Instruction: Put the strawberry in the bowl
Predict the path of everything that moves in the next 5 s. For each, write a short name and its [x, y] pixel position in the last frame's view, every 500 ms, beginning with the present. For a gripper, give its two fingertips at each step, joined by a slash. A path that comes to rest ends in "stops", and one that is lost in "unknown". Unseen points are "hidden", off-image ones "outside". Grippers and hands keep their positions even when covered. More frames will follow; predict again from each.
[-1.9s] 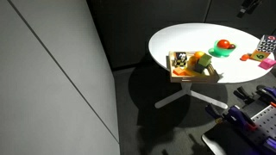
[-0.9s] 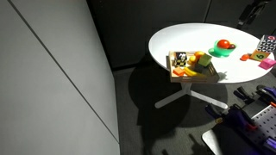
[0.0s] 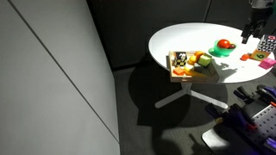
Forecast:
gripper: [255, 38]/[244, 44] [257, 43]/[245, 48] [259, 43]/[246, 48] [258, 43]/[245, 47] [251, 47]/[239, 50] [249, 49]/[237, 51] [248, 49]/[237, 50] [249, 50]/[238, 51] [248, 51]/[237, 53] [248, 53]/[237, 54] [248, 54]/[237, 56]

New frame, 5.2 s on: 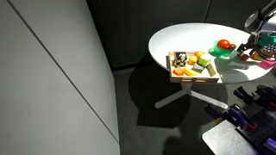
red strawberry: [245, 57] [245, 57] [245, 57] [245, 56] [246, 50] [244, 44] [239, 38] [232, 35] [227, 38] [219, 43] [219, 43]
gripper: [248, 54]/[237, 56] [250, 55]/[238, 57] [246, 57]/[240, 58] [246, 55]/[240, 56] [248, 51]/[241, 51] [246, 44]/[240, 44] [241, 38]/[235, 39] [235, 34]/[228, 35] [227, 36]/[221, 37] [229, 36]/[219, 37] [234, 33]/[222, 34]

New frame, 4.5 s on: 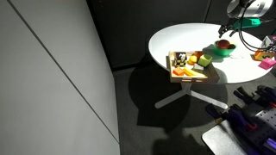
gripper: [229, 36]/[219, 37] [234, 33]/[222, 34] [241, 30]/[229, 31] [251, 27]/[238, 29] [251, 23]/[239, 25] [244, 20]/[233, 23] [236, 21]/[225, 24] [236, 23]/[225, 25] [236, 23]/[225, 25] [232, 24]/[221, 26] [232, 26]/[223, 28]

